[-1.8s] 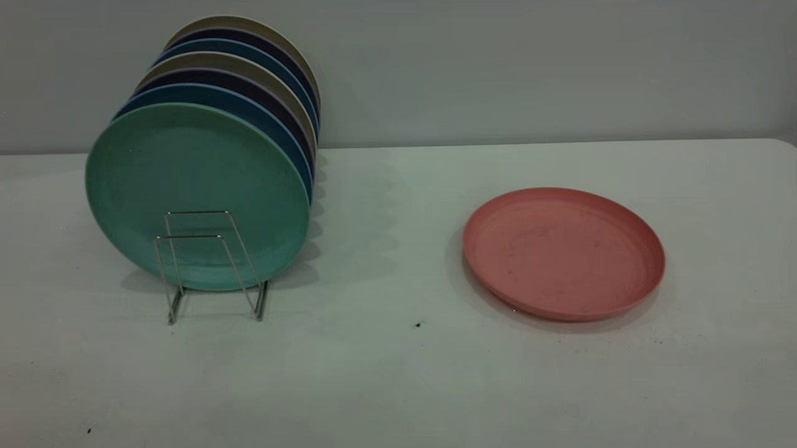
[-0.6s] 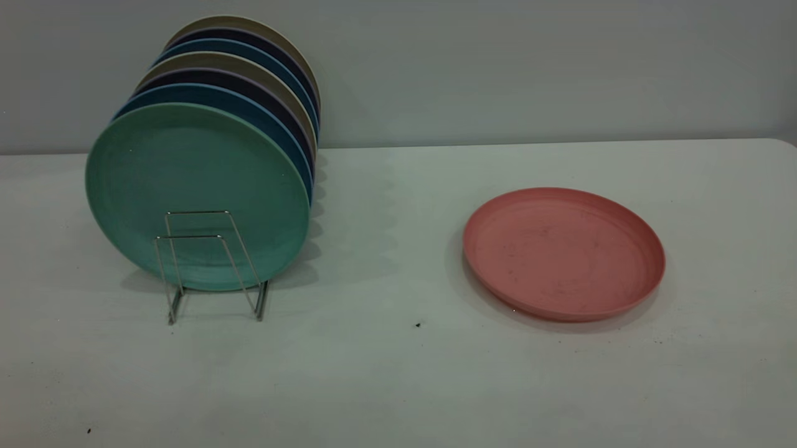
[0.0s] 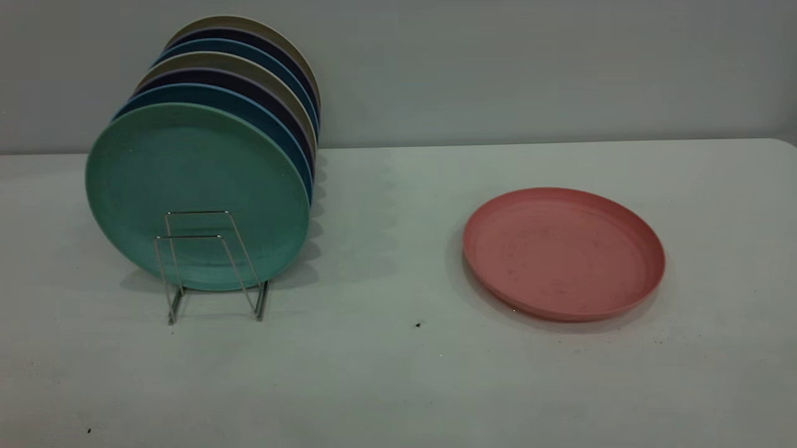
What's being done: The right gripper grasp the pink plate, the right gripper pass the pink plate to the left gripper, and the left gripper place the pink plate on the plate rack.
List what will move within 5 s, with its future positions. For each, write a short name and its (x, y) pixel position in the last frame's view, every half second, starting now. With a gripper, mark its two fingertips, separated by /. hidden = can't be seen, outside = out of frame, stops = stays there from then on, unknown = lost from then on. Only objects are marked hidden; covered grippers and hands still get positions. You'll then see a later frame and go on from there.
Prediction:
pink plate: (564, 254) (564, 254) (564, 254) (564, 254) (564, 254) (563, 254) (560, 253) (555, 252) (546, 243) (542, 219) (492, 239)
robot's left gripper: outside outside outside/(33, 95) (26, 95)/(63, 74) (28, 94)/(65, 72) (29, 94)/(65, 72) (31, 96)/(67, 74) (31, 96)/(67, 74) (33, 99)/(69, 77) (58, 111)/(89, 82) (157, 177)/(185, 148)
robot's right gripper: outside outside (719, 106)/(748, 119) (685, 157)/(705, 177) (674, 234)/(695, 250) (651, 253)/(668, 269) (639, 260)/(655, 274) (630, 259)/(642, 271) (632, 269)/(633, 270) (627, 229)/(628, 230) (578, 241)/(579, 241)

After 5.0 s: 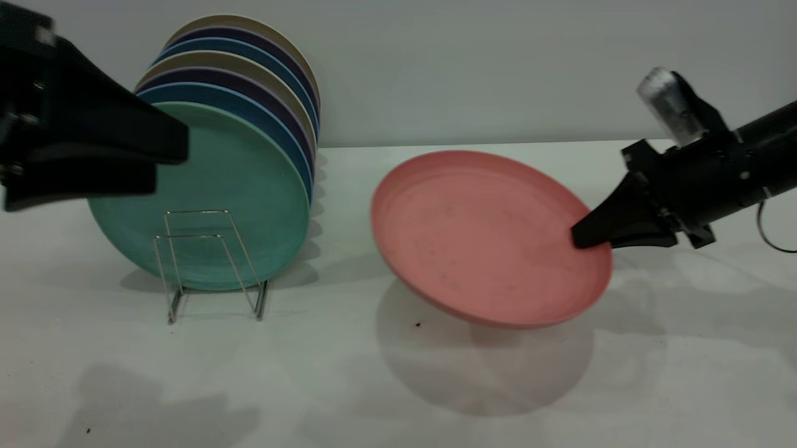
pink plate: (492, 239) (443, 247) (388, 255) (311, 264) (253, 270) (227, 269) (201, 268) (97, 165) (115, 88) (124, 95) (146, 115)
robot's left gripper: (157, 177)/(185, 148) (197, 217)/(224, 189) (204, 200)/(229, 171) (203, 200)/(228, 171) (202, 197)/(209, 189) (204, 197)/(209, 192) (192, 161)/(197, 161) (129, 65)/(127, 72) outside (156, 7)/(155, 16) (202, 32)/(200, 41)
robot's right gripper: (578, 241)/(579, 241) (541, 249)/(542, 250) (494, 236)/(495, 236) (425, 250)/(426, 251) (387, 245)/(389, 247) (404, 190)/(420, 217) (579, 216)/(594, 235) (650, 268)/(650, 269) stops

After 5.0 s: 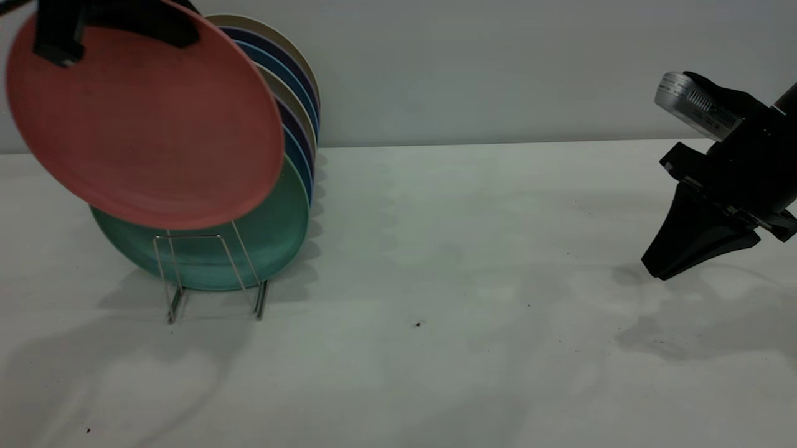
pink plate: (144, 112) (163, 145) (169, 165) (182, 183) (190, 211) stops
robot's left gripper: (197, 29)/(195, 38) (214, 66)/(213, 74) (218, 88)/(217, 95) (219, 75)/(214, 105) (198, 91)/(191, 122) (152, 89)/(145, 119) (52, 36)/(76, 50) outside outside outside outside
robot's right gripper: (651, 268)/(651, 268) (650, 268)/(651, 268) (650, 268)/(652, 268) (650, 268)/(652, 268) (650, 267)/(652, 268) (650, 267)/(652, 268) (649, 263)/(651, 264) outside outside outside outside

